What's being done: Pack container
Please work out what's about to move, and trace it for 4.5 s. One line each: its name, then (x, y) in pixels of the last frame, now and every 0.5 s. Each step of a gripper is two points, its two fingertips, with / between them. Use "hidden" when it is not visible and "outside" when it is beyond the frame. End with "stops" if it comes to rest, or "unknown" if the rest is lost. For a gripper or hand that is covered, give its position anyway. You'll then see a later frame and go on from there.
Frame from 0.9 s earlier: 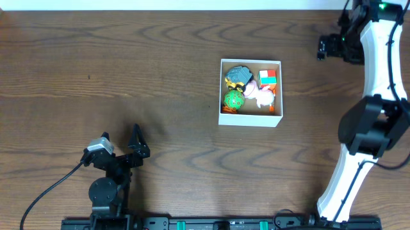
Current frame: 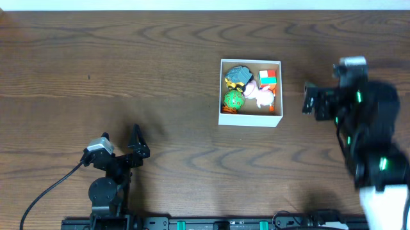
robot's right gripper: (306, 82)/(345, 80) (291, 122)/(324, 117) (287, 129)/(321, 119) (294, 130)/(329, 125) stops

